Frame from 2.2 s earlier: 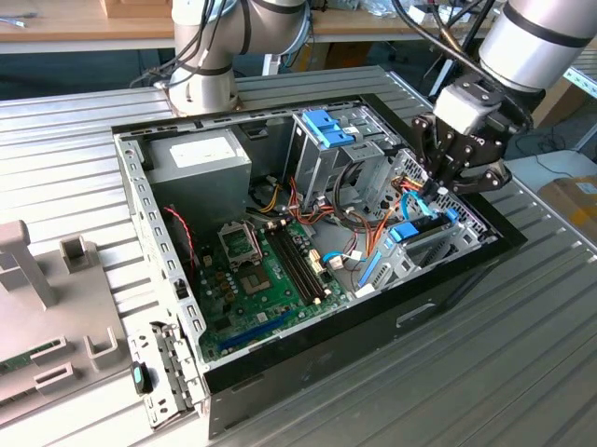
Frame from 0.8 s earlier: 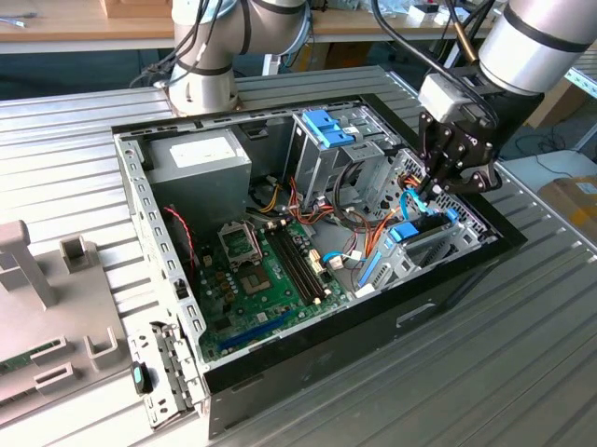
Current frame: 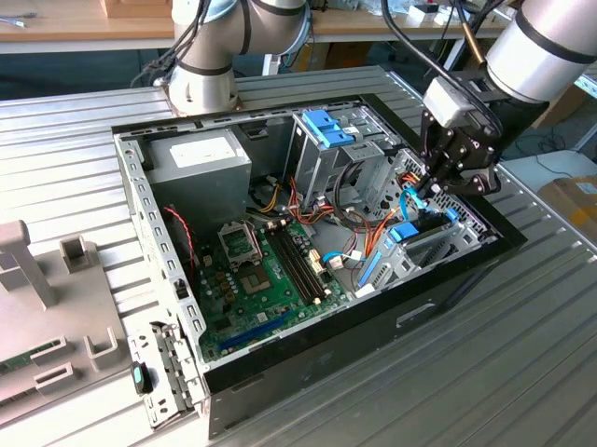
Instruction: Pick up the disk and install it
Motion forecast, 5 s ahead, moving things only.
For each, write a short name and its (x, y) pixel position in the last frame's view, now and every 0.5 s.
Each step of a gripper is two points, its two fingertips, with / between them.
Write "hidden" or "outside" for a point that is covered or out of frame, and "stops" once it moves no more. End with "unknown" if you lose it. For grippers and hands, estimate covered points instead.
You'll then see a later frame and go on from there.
multicoloured power cable with black plug: (410, 182) (412, 184) (413, 187) (415, 189) (415, 190) (416, 190) (417, 191) stops
blue SATA data cable: (410, 198) (412, 201) (413, 203) (415, 206) stops
gripper: (423, 190)/(425, 193) (427, 194)/(429, 197) (429, 197)/(431, 200) (430, 200)/(432, 203) (429, 202)/(431, 205) (430, 202)/(432, 205) (430, 204)/(432, 207) stops

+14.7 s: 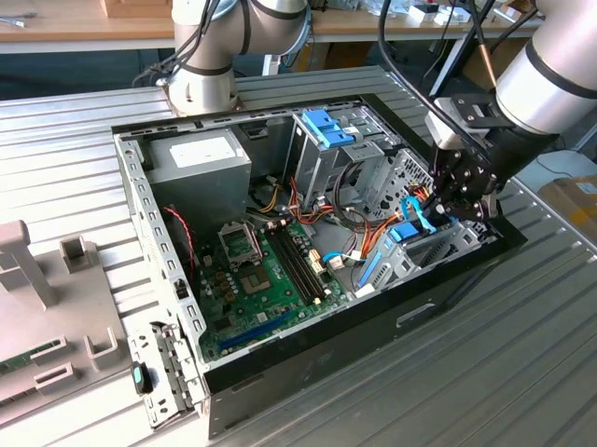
gripper: (430, 209)/(431, 212) (430, 209)/(431, 212) (429, 210)/(430, 213) (428, 211)/(430, 215) (427, 213)/(429, 216) (427, 214)/(428, 218) (426, 215)/(427, 218) (425, 213)/(428, 221) (425, 210)/(430, 221) (432, 201)/(437, 212) (438, 192)/(443, 203)

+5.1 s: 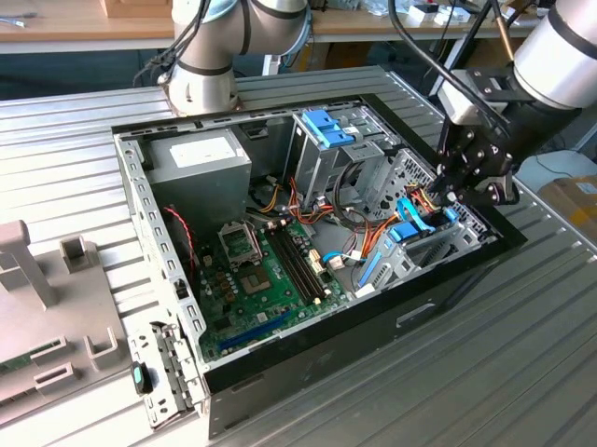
gripper: (438, 192)/(443, 204) (440, 202)/(445, 214) (436, 207)/(441, 219) (431, 212)/(436, 223) (430, 216)/(436, 228) (428, 217)/(437, 233) (429, 219)/(439, 235) (429, 222)/(439, 238) (429, 225)/(439, 241) (429, 225)/(439, 241) (438, 218)/(441, 223)

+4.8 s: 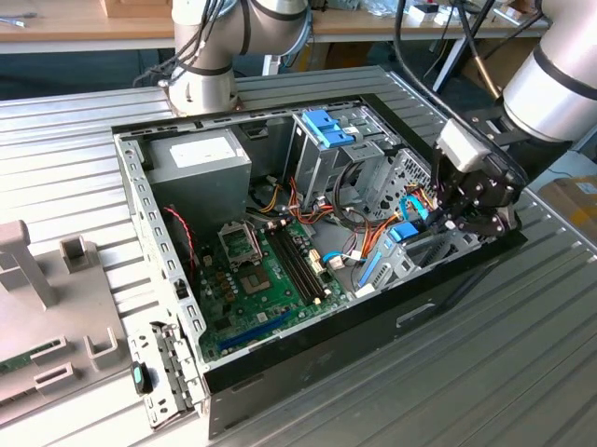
blue SATA data cable: (414, 207) (414, 203) (413, 200) (412, 197) stops
gripper: (435, 228)/(438, 232) (435, 214)/(438, 219) (435, 210)/(438, 215) (434, 208)/(437, 212) (430, 203)/(433, 208) (431, 203)/(433, 207) (431, 202)/(434, 207) (431, 202)/(434, 207) (430, 199)/(436, 209) (434, 193)/(440, 202) (434, 193)/(440, 202)

